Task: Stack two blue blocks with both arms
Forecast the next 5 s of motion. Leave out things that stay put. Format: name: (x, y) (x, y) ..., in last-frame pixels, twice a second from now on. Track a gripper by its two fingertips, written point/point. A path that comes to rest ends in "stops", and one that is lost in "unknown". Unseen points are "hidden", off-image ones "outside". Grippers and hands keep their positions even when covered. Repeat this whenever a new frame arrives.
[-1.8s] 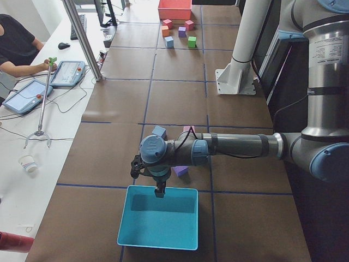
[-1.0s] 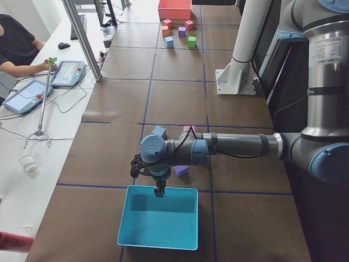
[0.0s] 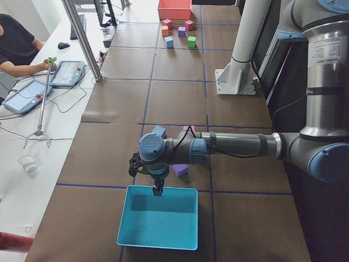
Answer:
light blue block: (169, 42) (169, 42) (169, 42) (169, 42) (169, 42) (169, 42) (168, 41) (168, 41) (167, 47) (165, 57) (163, 67)
left gripper: (157, 195)/(159, 191) (157, 195)/(159, 191) (157, 195)/(159, 190) (157, 195)/(159, 190) (158, 194)/(159, 190) (157, 194)/(159, 190) (157, 194)/(159, 190) (157, 194)/(159, 189) (155, 191)/(157, 187) (153, 187)/(155, 183) (151, 183)/(153, 179)
right gripper: outside outside (169, 16)/(168, 13) (169, 26)/(169, 23) (169, 36)/(169, 32) (169, 39)/(169, 36) (169, 41)/(169, 37) (169, 42)/(169, 39) (167, 50)/(167, 46) (165, 60)/(165, 56) (163, 70)/(163, 66)

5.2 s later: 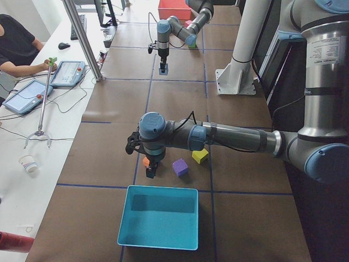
light blue block: (164, 69) (165, 72) (166, 76) (167, 78) (167, 78) (167, 78) (167, 78) (167, 78) (167, 78) (167, 78) hidden
light blue block: hidden hidden hidden (159, 133) (159, 133) (159, 133) (159, 133) (159, 133) (160, 133) (160, 132) (160, 112)
left gripper: (149, 177)/(152, 174) (149, 171)/(152, 167) (148, 165)/(151, 161) (148, 156)/(151, 152) (149, 138)/(153, 135) (149, 131)/(153, 127) (149, 133)/(153, 130) (151, 135)/(155, 132) (152, 137)/(156, 133) (153, 135)/(157, 131) (152, 115)/(157, 111)
right gripper: (163, 73)/(163, 68) (164, 76)/(164, 71) (165, 78)/(165, 74) (166, 79)/(166, 75) (163, 73)/(164, 69) (162, 61)/(163, 57) (163, 43)/(164, 40) (162, 32)/(163, 30) (161, 26)/(162, 23) (160, 22)/(161, 19) (162, 17)/(162, 15)

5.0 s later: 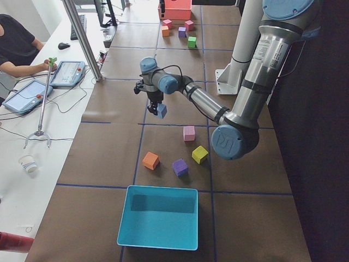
light blue block: (160, 111) (163, 93) (165, 75) (166, 66) (166, 67) (166, 68) (166, 70) stops
left gripper: (152, 114)/(157, 109) (156, 96)/(160, 92) (160, 78)/(163, 75) (162, 69)/(164, 66) (162, 70)/(164, 67) (162, 72)/(164, 68) (162, 73)/(164, 70) (163, 75)/(164, 72) (163, 76)/(164, 72) (163, 74)/(164, 71) (162, 69)/(163, 66)

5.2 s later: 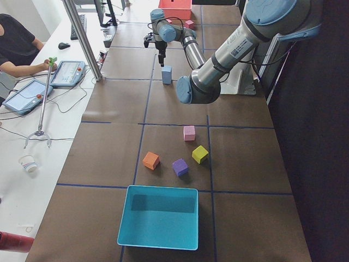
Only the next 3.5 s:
left gripper: (162, 67)/(162, 64) (160, 78)/(161, 75) (157, 98)/(158, 94) (153, 135)/(154, 131) (148, 171)/(151, 167) (145, 200)/(148, 195) (146, 201)/(148, 197) (147, 202)/(148, 198)

